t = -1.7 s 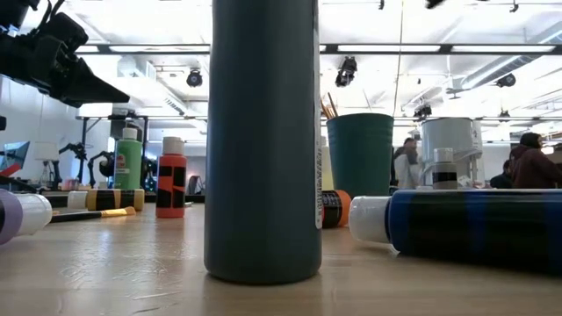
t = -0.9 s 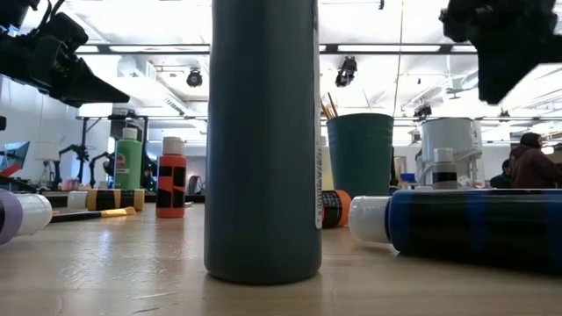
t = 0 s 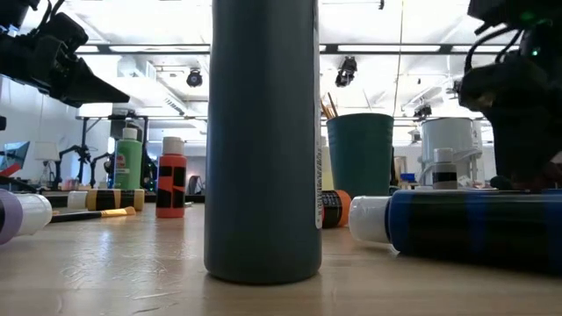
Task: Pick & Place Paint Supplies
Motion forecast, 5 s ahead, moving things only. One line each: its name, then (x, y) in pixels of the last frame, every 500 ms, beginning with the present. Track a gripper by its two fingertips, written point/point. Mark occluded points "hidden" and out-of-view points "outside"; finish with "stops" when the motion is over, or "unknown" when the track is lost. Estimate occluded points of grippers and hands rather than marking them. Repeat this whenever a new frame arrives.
thin black paintbrush: hidden hidden hidden hidden hidden (546, 186) (506, 133) (438, 49) (395, 12) (370, 24) (352, 60)
robot's right gripper: (499, 176)/(517, 182) (500, 202)/(514, 208) (504, 212)/(515, 216) (507, 228)/(514, 229) (528, 226)/(528, 226) (530, 211)/(530, 211) (450, 120)/(451, 120) (395, 14)/(395, 14) outside outside (327, 3)/(327, 3)

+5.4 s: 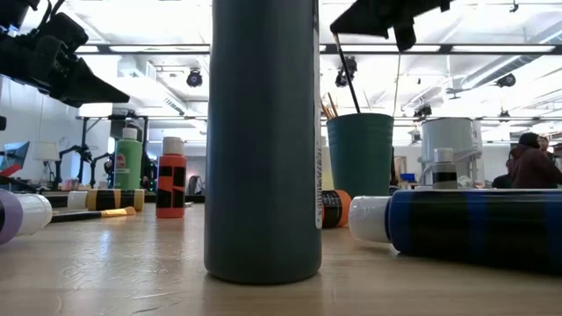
thin black paintbrush: (351, 85) (351, 118) (353, 145) (358, 147) stops
green plastic cup: (360, 164) (360, 164) (360, 164) (367, 164) (371, 163) stops
robot's right gripper: (330, 30)/(331, 30) (327, 69)/(327, 69) (327, 101)/(328, 101) (329, 102)/(329, 102) (327, 100)/(330, 103) (341, 31)/(348, 40) outside outside outside outside outside

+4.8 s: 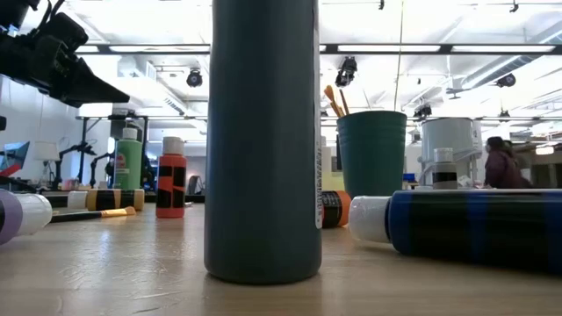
robot's left gripper: (127, 104)/(126, 103) (127, 104)/(126, 103) (127, 104)/(127, 103) (127, 104)/(126, 103) (127, 104)/(126, 104) (127, 104)/(126, 104) (130, 98)/(130, 97) outside outside outside outside
robot's right gripper: outside outside outside (489, 31)/(488, 31) (488, 38)/(488, 38) stops

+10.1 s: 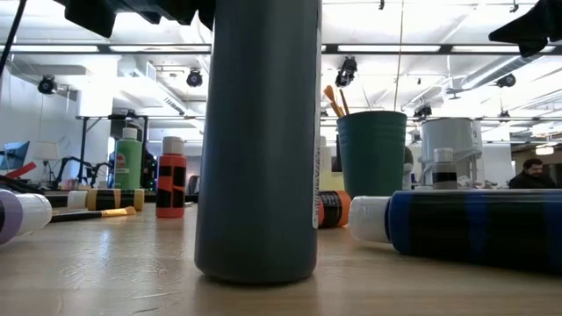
dark gray paint bottle: (263, 122) (271, 86) (279, 51) (298, 53) (297, 81) (291, 115) (288, 137) (286, 150) (284, 162) (285, 166) (286, 167)
robot's left gripper: outside outside outside (309, 11)/outside (283, 35)/(291, 30) (287, 86)/(294, 84) (293, 109)/(301, 108) (283, 127)/(291, 126) (280, 138)/(287, 137) (286, 140)/(294, 139) (286, 140)/(294, 139)

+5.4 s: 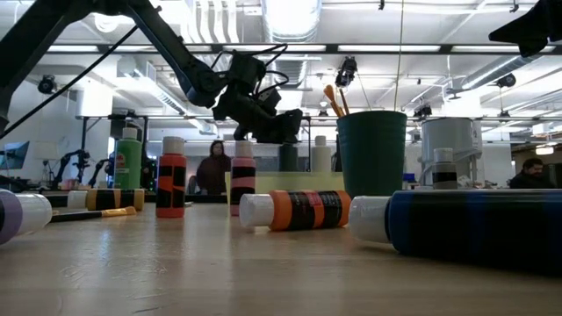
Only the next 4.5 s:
robot's left gripper: (285, 141)/(293, 141) (281, 144)/(291, 143) (281, 140)/(292, 139) (280, 137)/(296, 135) (272, 95)/(288, 92) (223, 49)/(237, 43) (141, 58)/(161, 51) (110, 93)/(135, 96) (106, 113)/(130, 121) (109, 104)/(128, 102)

